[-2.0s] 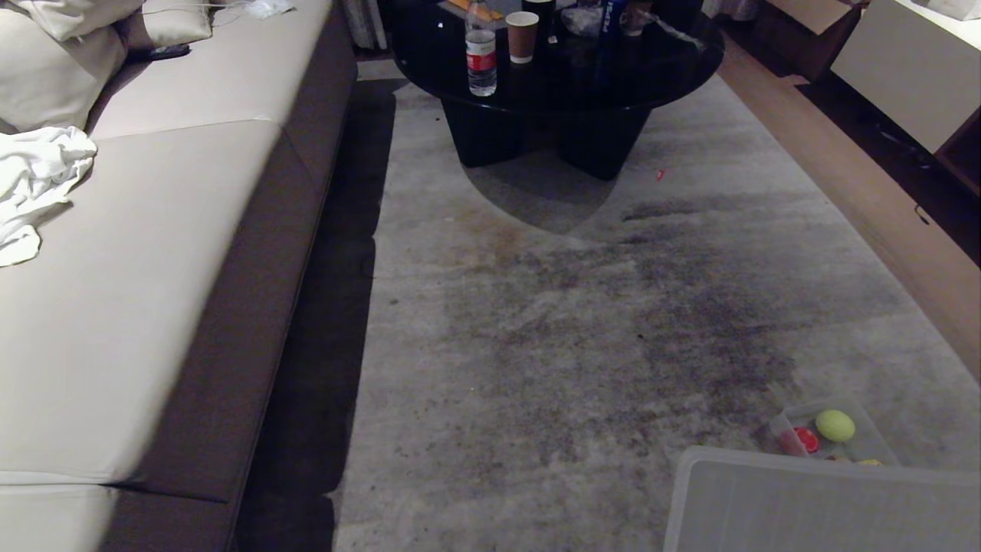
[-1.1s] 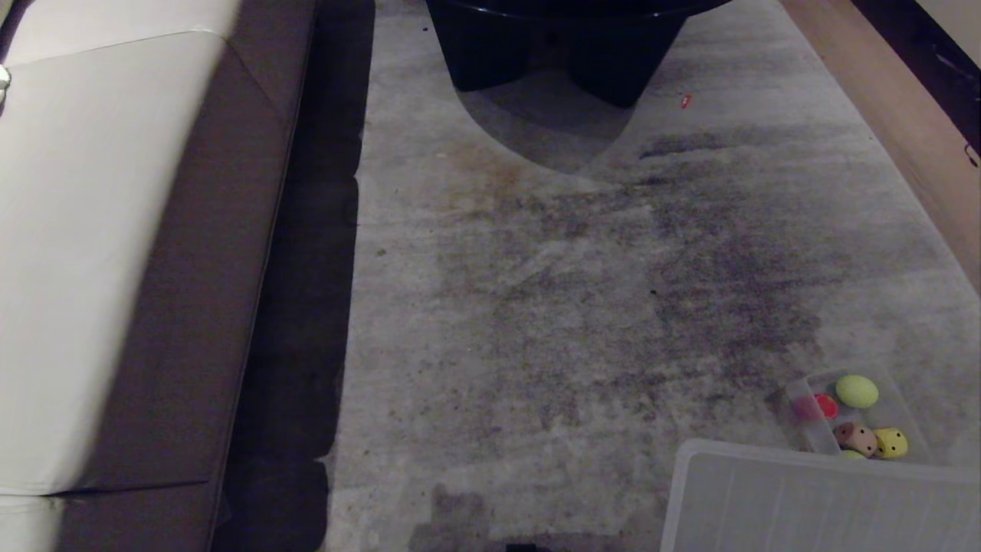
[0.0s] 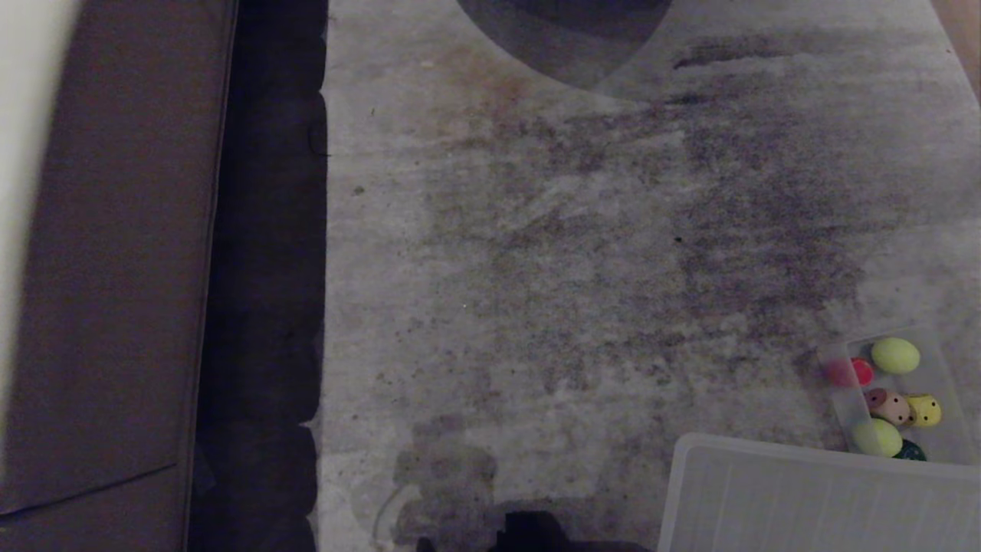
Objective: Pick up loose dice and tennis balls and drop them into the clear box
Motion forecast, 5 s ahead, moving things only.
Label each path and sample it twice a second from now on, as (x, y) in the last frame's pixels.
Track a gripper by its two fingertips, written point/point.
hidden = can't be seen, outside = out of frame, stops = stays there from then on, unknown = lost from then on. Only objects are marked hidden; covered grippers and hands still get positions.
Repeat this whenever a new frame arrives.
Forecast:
translucent plastic lid: (820, 501) (820, 500) (819, 498) (857, 425) (894, 337) (930, 271) (953, 309) (953, 363) (952, 418) (949, 430) (944, 423)

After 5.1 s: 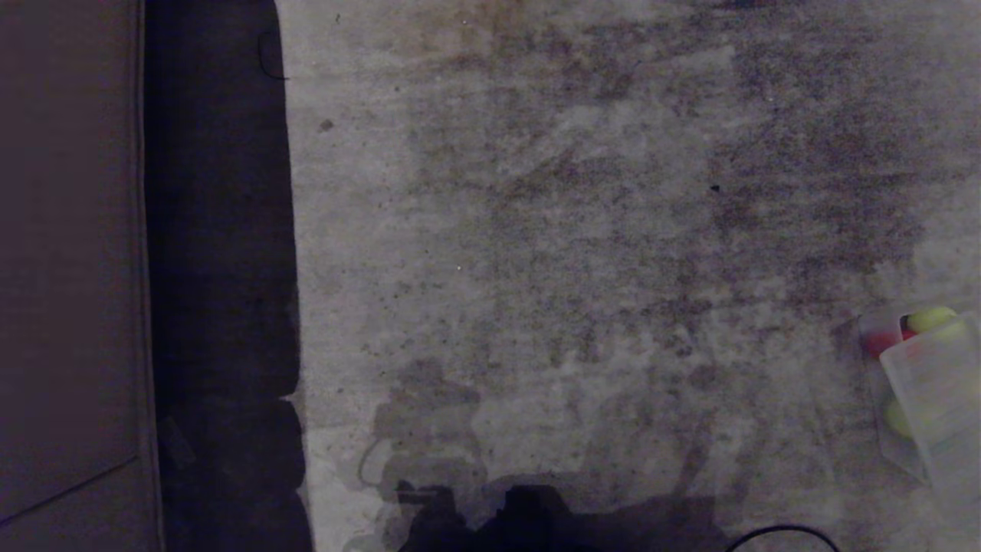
translucent plastic lid: (943, 420) (946, 422) (950, 424) (951, 425) (953, 434) (946, 421) (953, 393) (952, 394) (950, 402) stops
robot's right gripper: outside outside outside outside (962, 497)/(963, 498) (968, 485)/(968, 486) outside outside outside (972, 486)/(972, 487) (971, 480)/(971, 481)

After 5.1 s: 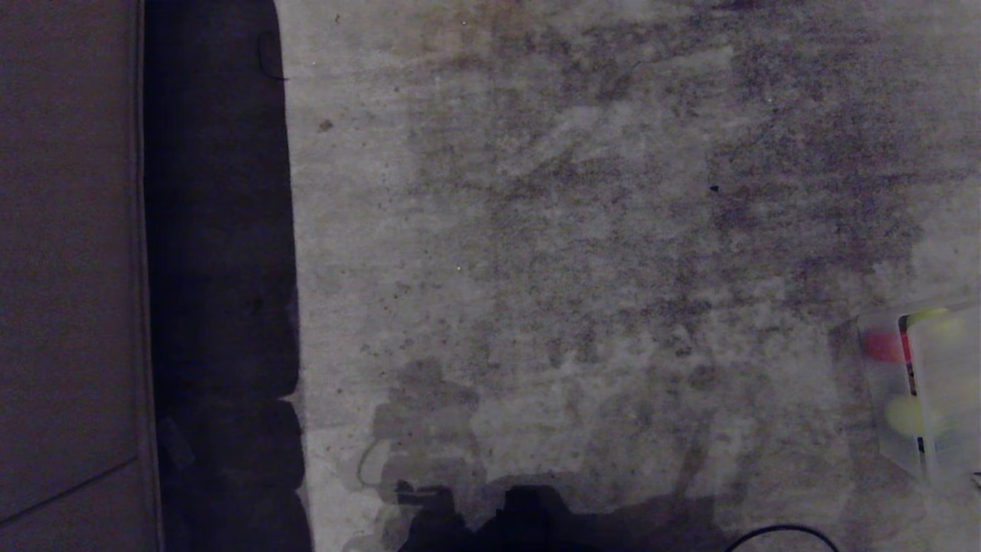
translucent plastic lid: (950, 406) (949, 403) (947, 399) (945, 391) (943, 383) (941, 377) (941, 377) (941, 377) (942, 379) (942, 385) (945, 396)
robot's right gripper: (969, 479)/(969, 480) (960, 475)/(960, 476) (951, 468)/(951, 469) (946, 458)/(946, 475) (960, 445)/(960, 484) outside (979, 442)/outside (946, 434)/(951, 457) (951, 438)/(952, 439) (964, 454)/(964, 455) (972, 477)/(972, 478)

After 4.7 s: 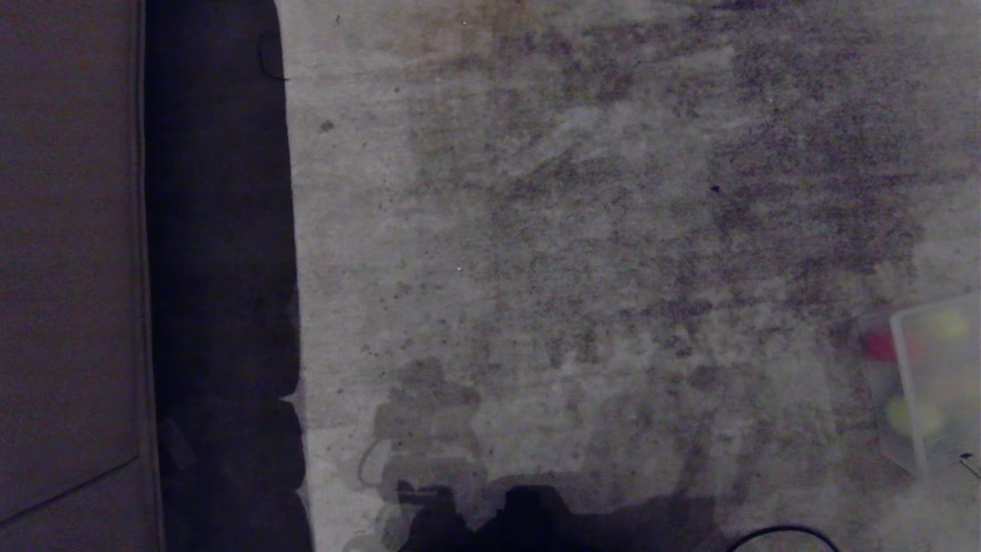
robot's right gripper: (963, 463)/(964, 464) (976, 476)/(976, 477) (960, 472)/(960, 473) (956, 466)/(956, 467) (962, 461)/(962, 462) (972, 441)/(973, 442) (904, 414)/(905, 414) (875, 518)/(876, 518) outside outside outside

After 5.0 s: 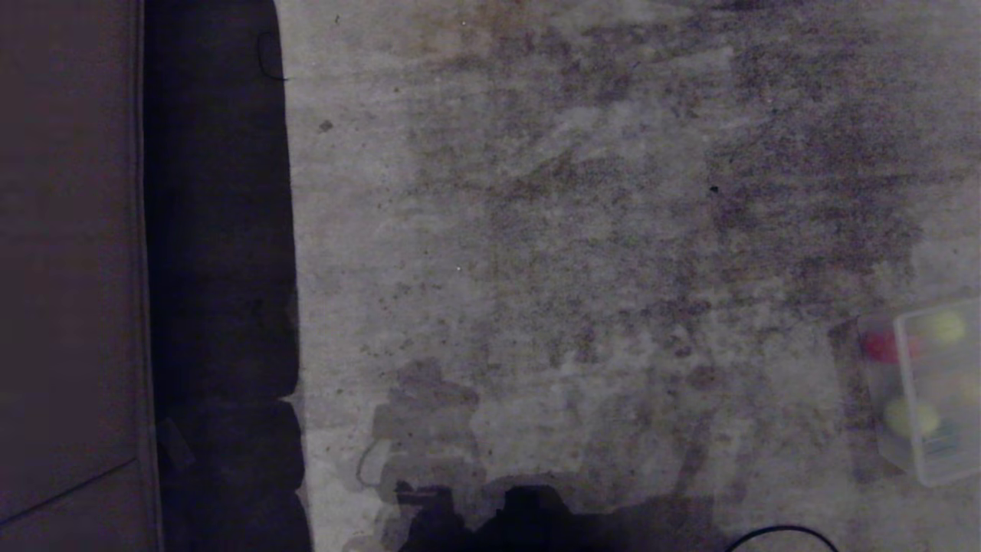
translucent plastic lid: (943, 393) (943, 393) (941, 394) (927, 401) (913, 410) (898, 425) (883, 440) (870, 456) (860, 471) (852, 488) (844, 503)

